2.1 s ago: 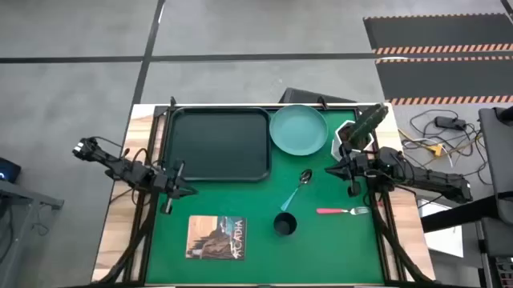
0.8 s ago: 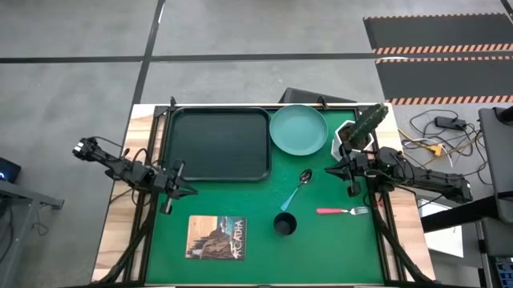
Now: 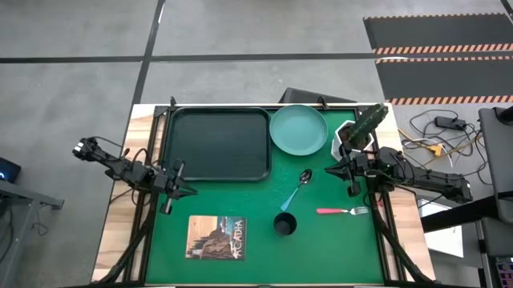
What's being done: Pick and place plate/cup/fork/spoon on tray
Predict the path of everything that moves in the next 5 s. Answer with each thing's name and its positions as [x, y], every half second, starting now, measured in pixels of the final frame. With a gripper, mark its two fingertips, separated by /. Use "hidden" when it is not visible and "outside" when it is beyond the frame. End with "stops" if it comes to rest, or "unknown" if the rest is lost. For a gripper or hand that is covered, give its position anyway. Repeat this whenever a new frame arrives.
left gripper: [198, 192]/[198, 194] [190, 185]/[190, 187] [175, 171]/[175, 174] [165, 163]/[165, 166] stops
right gripper: [325, 169]/[325, 170] [325, 169]/[325, 170] [330, 170]/[330, 172] [335, 173]/[335, 175] [314, 181]/[314, 183] [273, 194]/[274, 197] [275, 208]/[279, 212] [276, 213]/[283, 219] [275, 216]/[284, 222] [277, 216]/[284, 222] [278, 214]/[280, 218]

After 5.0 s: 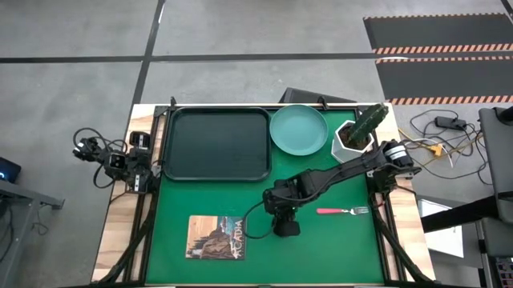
black cup: [284, 225] [263, 176] [242, 127] [244, 113] [248, 110] [246, 111] [245, 113] [249, 114] stops
right gripper: [279, 218]/[281, 221] [263, 171]/[266, 174] [248, 124]/[250, 127] [249, 109]/[251, 113] [252, 106]/[254, 110] [250, 108]/[252, 111] [249, 110]/[252, 113] [251, 108]/[255, 112] [250, 111]/[258, 119] [261, 147]/[264, 160] [284, 171]/[284, 179]

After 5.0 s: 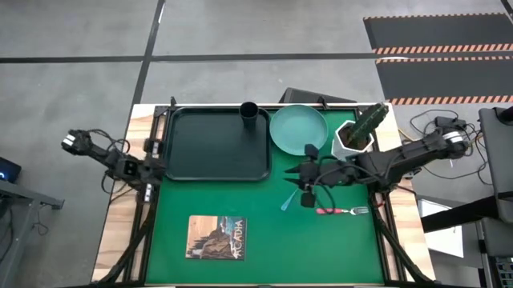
teal plate: [298, 130] [298, 130] [298, 130] [298, 130] [298, 130] [298, 130] [298, 130] [298, 130] [297, 129] [294, 128] [285, 132]
left gripper: [169, 167]/[169, 170] [211, 172]/[211, 175] [251, 168]/[252, 173] [272, 154]/[273, 164] [278, 146]/[280, 159] [281, 142]/[280, 156] [281, 142]/[276, 155] [280, 144]/[275, 153] [279, 145]/[276, 150] [278, 145]/[275, 150] [270, 152]/[268, 157]
right gripper: [284, 171]/[284, 179] [303, 169]/[304, 176] [321, 167]/[322, 173] [339, 163]/[339, 170] [349, 161]/[349, 167] stops

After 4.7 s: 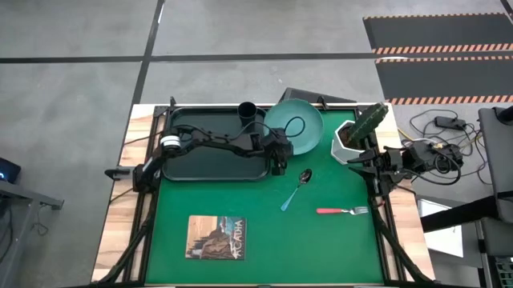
teal plate: [293, 127] [279, 136] [264, 144] [242, 146] [209, 138] [199, 136] stops
left gripper: [277, 145]/[275, 150] [265, 156]/[264, 161] [253, 168]/[252, 173] [234, 171]/[234, 176] [205, 162]/[205, 166] [198, 160]/[198, 164] [198, 159]/[198, 163] [198, 157]/[199, 165] [205, 154]/[209, 166] [232, 158]/[236, 170] [273, 168]/[275, 178]

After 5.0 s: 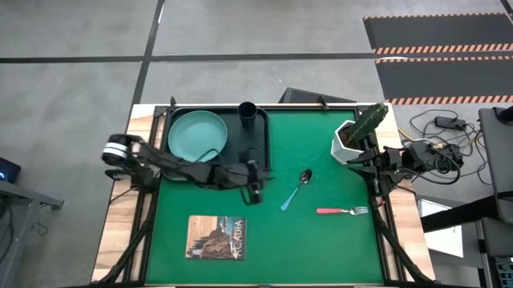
blue-handled spoon: [297, 189] [297, 189] [297, 189] [297, 189] [297, 189] [297, 189] [297, 189] [297, 186] [295, 180] [293, 174] [269, 160]
left gripper: [273, 168]/[275, 178] [293, 182]/[294, 190] [293, 187]/[296, 196] [291, 189]/[295, 198] [290, 191]/[295, 199] [290, 192]/[295, 199] [291, 193]/[294, 198] [290, 192]/[293, 195] [288, 186]/[291, 189] [286, 180]/[289, 183] [263, 166]/[266, 169]

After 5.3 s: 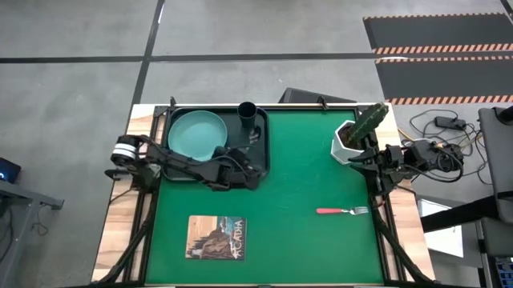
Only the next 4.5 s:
blue-handled spoon: [248, 149] [236, 147] [237, 148] [238, 150] stops
left gripper: [243, 155]/[246, 158] [232, 154]/[236, 155] [233, 155]/[236, 157] [234, 156]/[238, 158] [234, 157]/[239, 159] [233, 155]/[241, 160] stops

